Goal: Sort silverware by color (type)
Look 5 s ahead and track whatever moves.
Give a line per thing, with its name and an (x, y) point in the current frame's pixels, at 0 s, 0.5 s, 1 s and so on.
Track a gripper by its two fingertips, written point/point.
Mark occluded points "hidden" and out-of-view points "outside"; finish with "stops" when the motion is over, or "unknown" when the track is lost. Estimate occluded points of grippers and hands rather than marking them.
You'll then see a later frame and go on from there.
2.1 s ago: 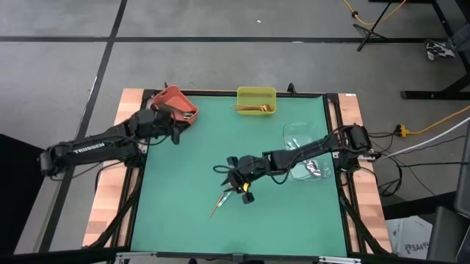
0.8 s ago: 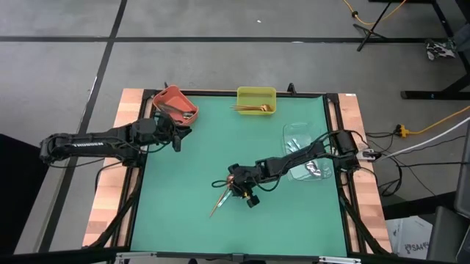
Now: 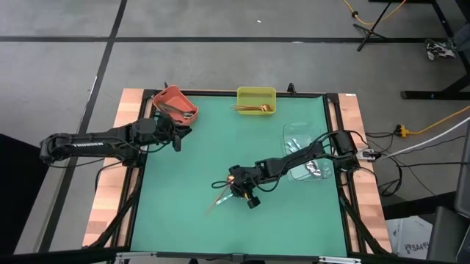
spoon with green-white patterned handle: (231, 194) (231, 194) (232, 193) (241, 175) (252, 159) (269, 157) (286, 154) (301, 153) (303, 158) stops
robot's right gripper: (233, 194)/(233, 193) (233, 194)/(233, 194) (233, 193)/(233, 193) (235, 186)/(235, 185) (256, 155)/(256, 155) (283, 134)/(283, 133) (297, 132)/(297, 132) (304, 142)/(304, 142) (302, 150)/(302, 150) stops

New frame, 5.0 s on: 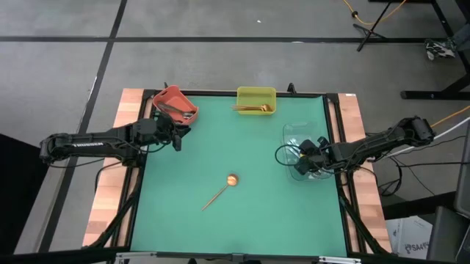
robot's left gripper: (189, 127)/(191, 129) (189, 127)/(191, 129) (189, 127)/(191, 129) (189, 127)/(191, 129) (189, 127)/(191, 129) (194, 138)/(194, 142) (182, 141)/(182, 145) (175, 145)/(174, 149) (180, 150)/(179, 154) (185, 148)/(185, 153) (186, 148)/(185, 152)
robot's right gripper: (301, 153)/(302, 153) (302, 153)/(302, 153) (300, 155)/(303, 152) (299, 158)/(302, 154) (297, 153)/(299, 149) (279, 148)/(281, 143) (253, 156)/(254, 150) (224, 173)/(224, 167) (218, 182)/(217, 177) (220, 187)/(219, 182) (223, 190)/(222, 185)

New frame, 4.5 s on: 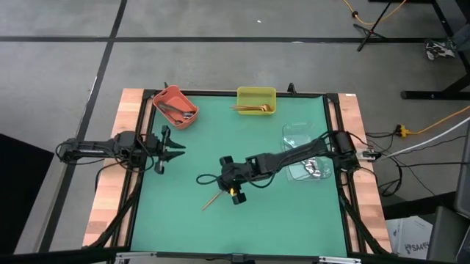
copper spoon: (221, 191) (221, 191) (221, 191) (220, 192) (220, 192) (221, 186) (225, 172) (236, 143) (247, 111) (253, 104) (256, 103)
robot's right gripper: (220, 187)/(219, 182) (223, 190)/(222, 185) (226, 191)/(224, 186) (226, 189)/(226, 188) (226, 189)/(226, 189) (227, 186)/(227, 186) (235, 167)/(235, 167) (244, 145)/(244, 145) (251, 112)/(251, 112) (253, 96)/(253, 96) (257, 100)/(257, 100)

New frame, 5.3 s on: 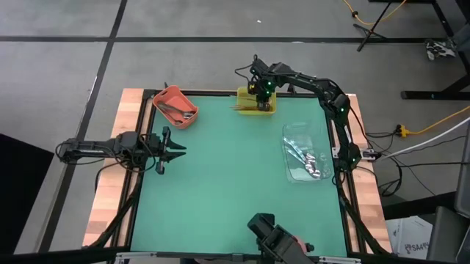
robot's right gripper: (257, 101)/(257, 101) (260, 102)/(260, 102) (259, 101)/(259, 101) (259, 103)/(260, 99) (258, 102)/(258, 99) (261, 105)/(261, 104) (279, 119)/(279, 119) (289, 133)/(289, 133) (297, 139)/(297, 138) (303, 139)/(303, 139) (299, 140)/(299, 140)

